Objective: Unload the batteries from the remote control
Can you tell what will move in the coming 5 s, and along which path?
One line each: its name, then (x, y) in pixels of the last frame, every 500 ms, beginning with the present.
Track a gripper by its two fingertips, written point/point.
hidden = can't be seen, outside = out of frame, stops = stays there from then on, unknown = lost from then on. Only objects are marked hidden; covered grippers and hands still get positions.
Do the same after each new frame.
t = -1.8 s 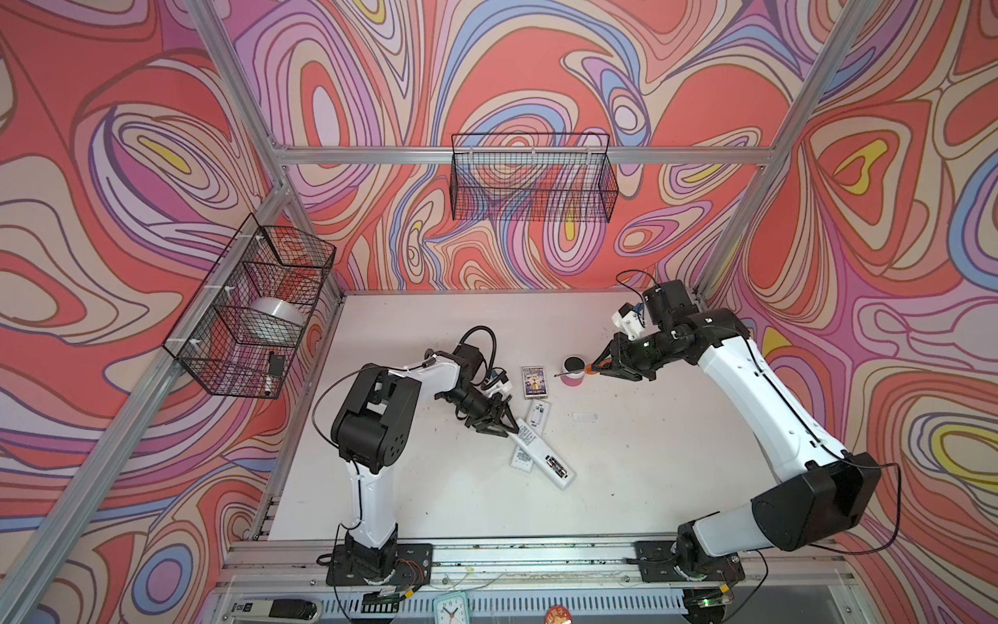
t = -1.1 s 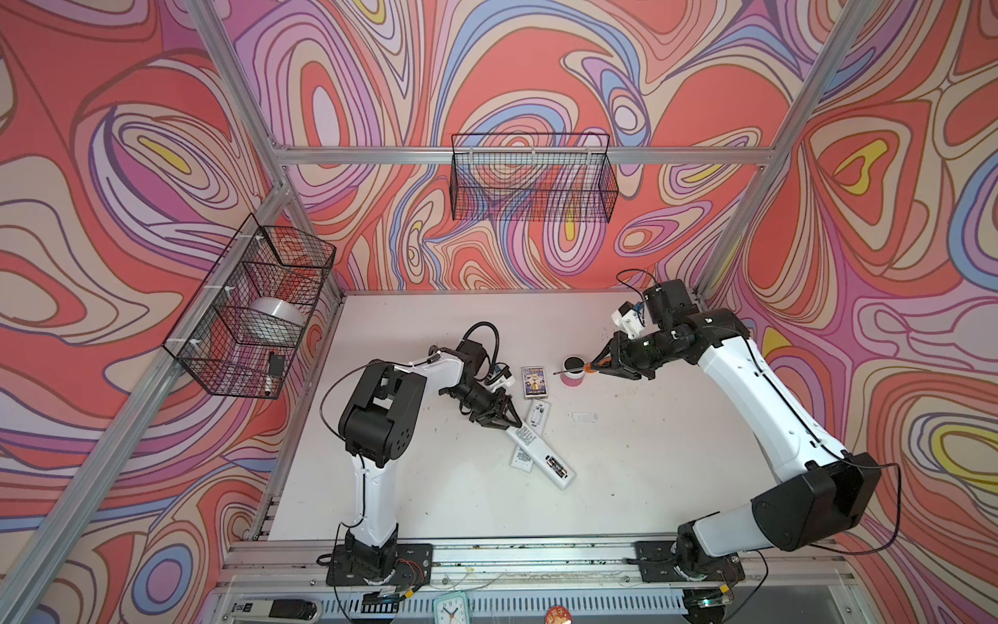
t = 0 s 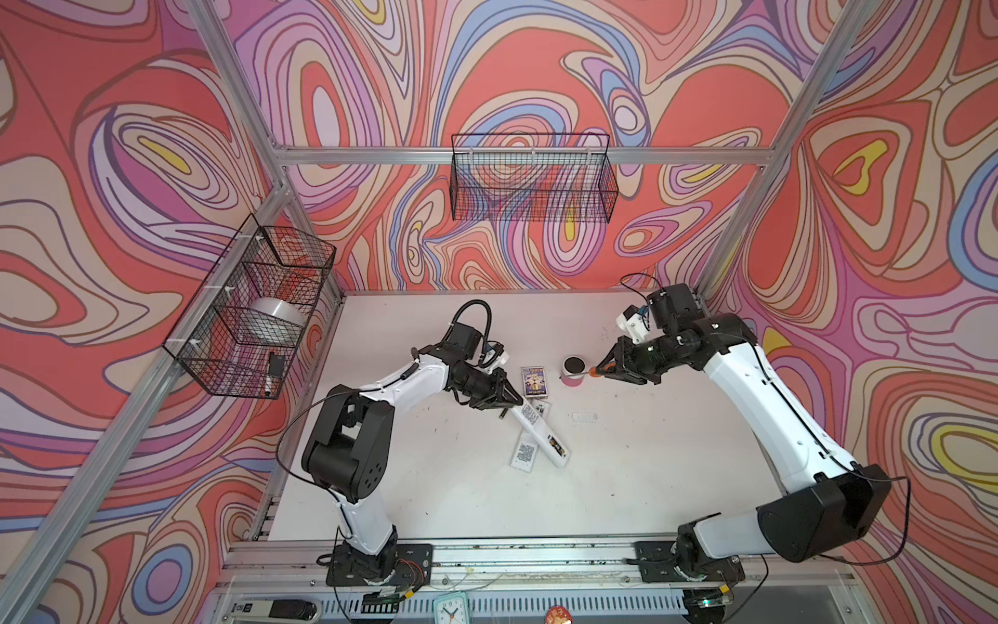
white remote with open battery compartment: (541, 435) (549, 440) (547, 449) (549, 449) (551, 449) (550, 442) (546, 424) (545, 407) stops
orange-handled screwdriver: (588, 373) (587, 390) (586, 395) (586, 392) (585, 392) (586, 390) (588, 387) (588, 402) (591, 408) stops
robot's left gripper: (518, 404)/(522, 403) (522, 410)/(526, 409) (519, 424)/(527, 420) (515, 433)/(525, 427) (517, 436)/(526, 429) (526, 428)/(529, 426) (521, 405)/(525, 403) (520, 394)/(524, 392) stops
robot's right gripper: (598, 370)/(606, 374) (595, 384)/(603, 387) (596, 391)/(604, 395) (594, 387)/(603, 390) (594, 387)/(602, 390) (594, 387)/(602, 390) (597, 381)/(606, 385) (593, 401)/(601, 406) (604, 403)/(613, 407) (598, 407)/(606, 410) (597, 408)/(606, 411)

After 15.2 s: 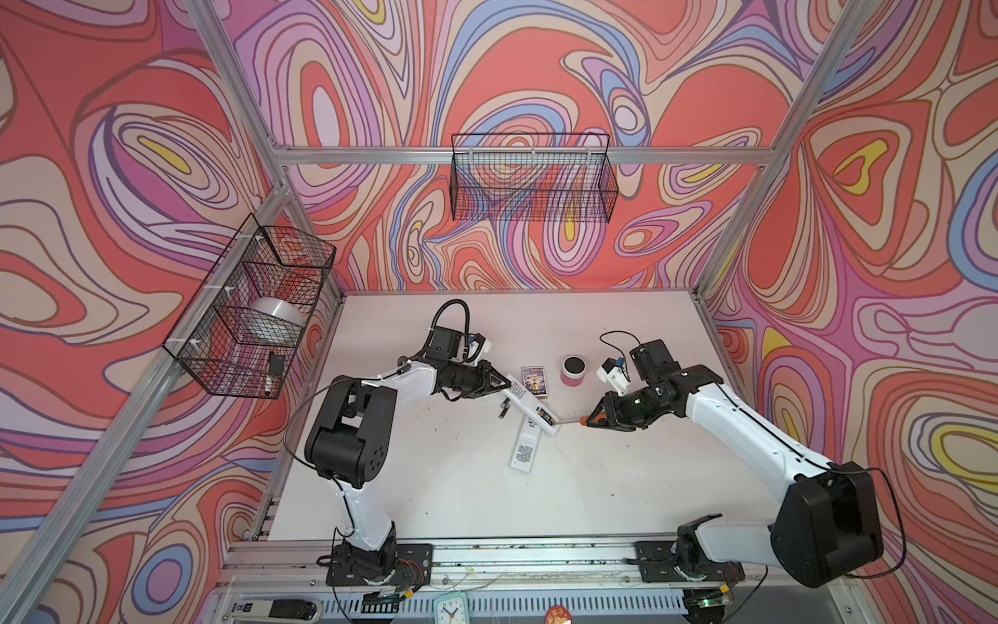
orange-handled screwdriver: (580, 421) (577, 424) (569, 410) (564, 404) (563, 400) (562, 398) (561, 395) (561, 392) (561, 390) stops
robot's right gripper: (586, 425)/(594, 426) (583, 426)/(590, 429) (576, 405)/(584, 408) (565, 401)/(574, 404) (564, 397)/(572, 400) (562, 393)/(571, 396) (566, 389)/(575, 391) (558, 388)/(567, 390) (562, 387)/(571, 388) (557, 382)/(566, 383) (556, 378)/(565, 380)

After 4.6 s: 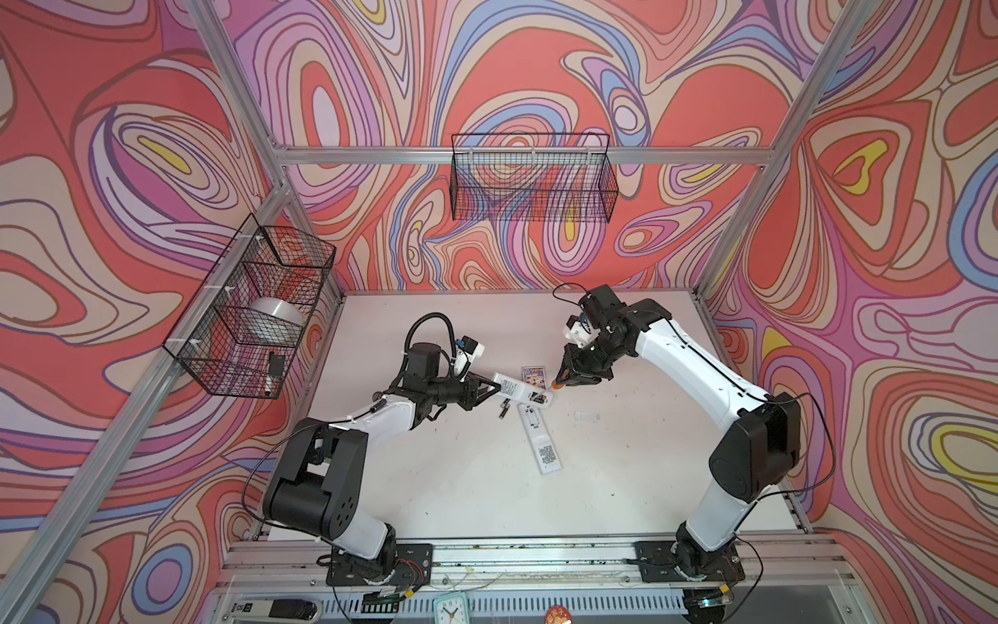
white remote with open battery compartment: (522, 390) (522, 391) (522, 391) (510, 385) (474, 366) (475, 371) (476, 375) (478, 384) (474, 385) (467, 365) (465, 357)
orange-handled screwdriver: (557, 385) (554, 385) (552, 385) (553, 387) (556, 393) (552, 387) (548, 381) (540, 379) (497, 412) (445, 447) (419, 459)
small dark battery: (504, 412) (504, 412) (504, 412) (500, 408) (482, 394) (470, 408) (457, 421) (444, 435) (428, 450) (410, 465) (397, 476)
robot's left gripper: (497, 386)/(499, 388) (496, 387)/(499, 389) (496, 388)/(499, 390) (490, 379)/(494, 381) (460, 353)/(466, 356) (477, 371)/(481, 376) (479, 369)/(484, 373) (456, 384)/(461, 382) (455, 395)/(458, 391) (446, 365)/(449, 361) (443, 363)/(445, 359)
robot's right gripper: (557, 382)/(566, 383) (557, 379)/(566, 380) (554, 384)/(563, 385) (554, 386)/(562, 386) (563, 390)/(572, 391) (557, 384)/(565, 385) (552, 378)/(560, 379) (547, 374)/(555, 375) (515, 390)/(523, 391) (455, 448)/(461, 444) (422, 464)/(428, 460)

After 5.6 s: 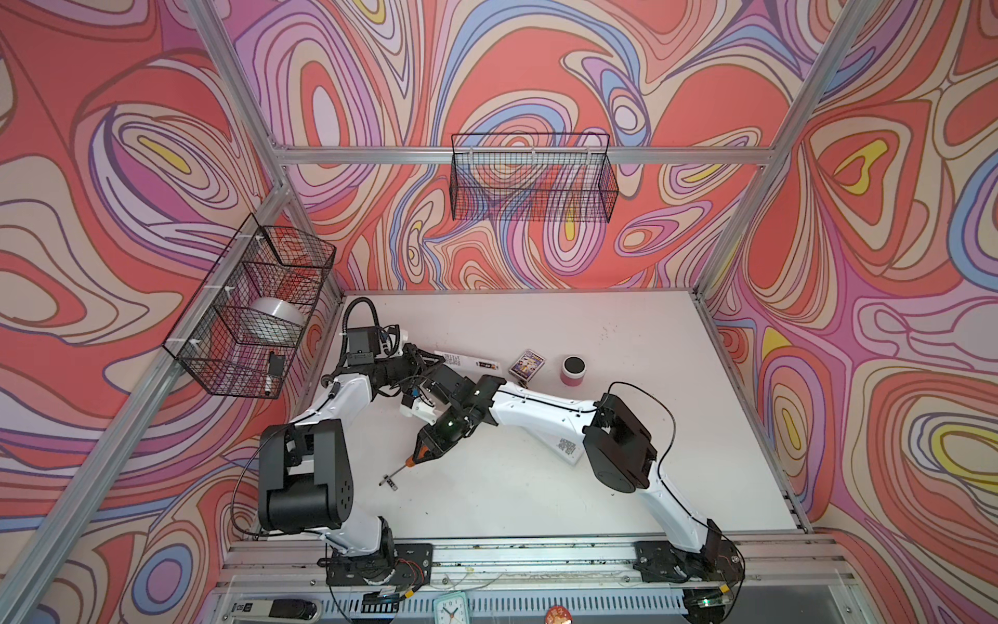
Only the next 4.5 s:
white remote with open battery compartment: (465, 360) (488, 370) (511, 379) (535, 388) stops
orange-handled screwdriver: (407, 465) (469, 445) (531, 425) (593, 406) (585, 401) (579, 395) (577, 393) (580, 397) (588, 403) (588, 399)
robot's left gripper: (441, 364)/(443, 360) (446, 357)/(447, 353) (501, 379)/(503, 376) (511, 391)/(514, 388) stops
robot's right gripper: (415, 460)/(421, 456) (462, 433)/(470, 429) (557, 411)/(566, 413) (597, 407)/(606, 413) (584, 401)/(592, 407) (582, 392)/(590, 398) (577, 392)/(584, 398) (589, 403)/(594, 410) stops

